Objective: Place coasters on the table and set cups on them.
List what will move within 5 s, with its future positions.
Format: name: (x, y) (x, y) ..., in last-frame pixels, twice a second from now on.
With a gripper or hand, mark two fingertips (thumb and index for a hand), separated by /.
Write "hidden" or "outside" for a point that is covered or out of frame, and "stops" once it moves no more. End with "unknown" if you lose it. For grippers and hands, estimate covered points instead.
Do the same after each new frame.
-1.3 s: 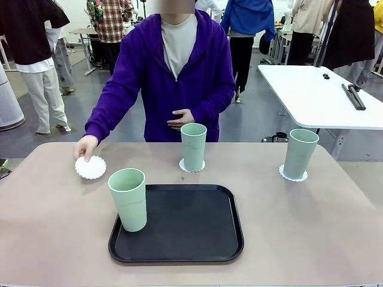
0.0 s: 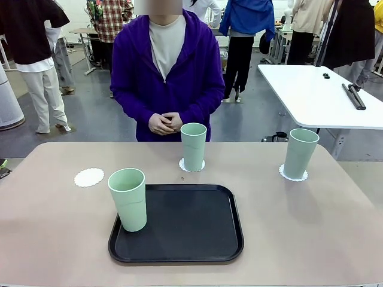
human hand on the left: (171, 122)/(174, 131) (175, 122)/(178, 131) (179, 122)/(181, 131) (183, 123)/(184, 130) (189, 131)/(190, 139) (190, 136)/(190, 143) stops
human hand on the right: (162, 115)/(162, 124) (167, 116)/(165, 125) (171, 116)/(168, 127) (176, 117)/(171, 128) (181, 126)/(176, 136) (183, 131)/(178, 141) stops
robot's left gripper: outside/(6, 163) outside/(6, 163) outside/(6, 163) (21, 149)/(22, 157) (48, 170)/(47, 161) (62, 190)/(62, 175) (60, 189)/(60, 175) (78, 179)/(86, 163) (73, 183)/(92, 166) (81, 197)/(99, 179) (83, 198)/(101, 179)

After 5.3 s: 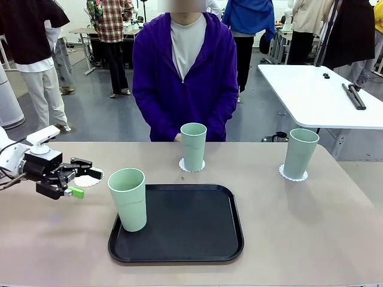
light green cup: (129, 199) (129, 199) (129, 199) (129, 199) (129, 199) (130, 199) (131, 199) (131, 198) (125, 161) (119, 130) (110, 123)
robot's left gripper: (85, 196)/(102, 178) (92, 205)/(110, 185) (101, 210)/(118, 192) (107, 213)/(124, 194) (117, 216)/(133, 198) (125, 221)/(141, 202) (142, 219)/(147, 213) (136, 221)/(149, 205) (131, 189)/(145, 173) (128, 154)/(143, 138) (128, 154)/(142, 138)

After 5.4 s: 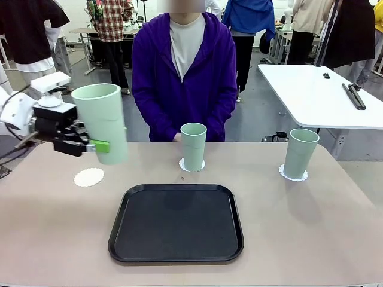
light green cup: (102, 123) (72, 119) (59, 114) (55, 112) (62, 122) (70, 134) (77, 145) (78, 150) (79, 153) (81, 154) (82, 155)
robot's left gripper: (114, 150)/(129, 134) (78, 140)/(90, 127) (69, 134)/(76, 123) (69, 129)/(74, 119) (70, 132)/(75, 122) (82, 148)/(87, 139) (86, 161)/(92, 151) (87, 166)/(93, 156) (88, 168)/(94, 157) (89, 169)/(96, 158) (90, 170)/(97, 160)

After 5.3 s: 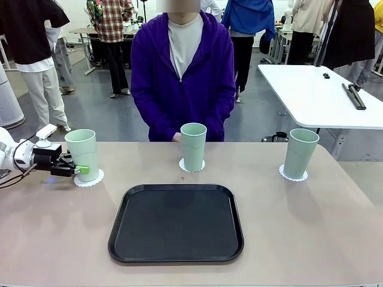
robot's left gripper: (89, 171)/(96, 159) (89, 172)/(96, 160) (86, 175)/(94, 162) (75, 177)/(85, 163) (64, 172)/(67, 160) (48, 174)/(44, 160) (41, 160)/(40, 147) (44, 149)/(39, 134) (43, 150)/(39, 135) (43, 150)/(40, 136) (39, 161)/(31, 150)

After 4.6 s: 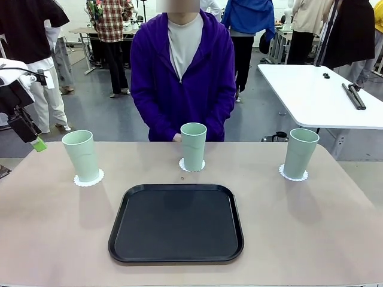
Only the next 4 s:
robot's left gripper: (43, 150)/(40, 136) (34, 165)/(25, 156) (2, 161)/outside (3, 156)/outside outside outside outside stops

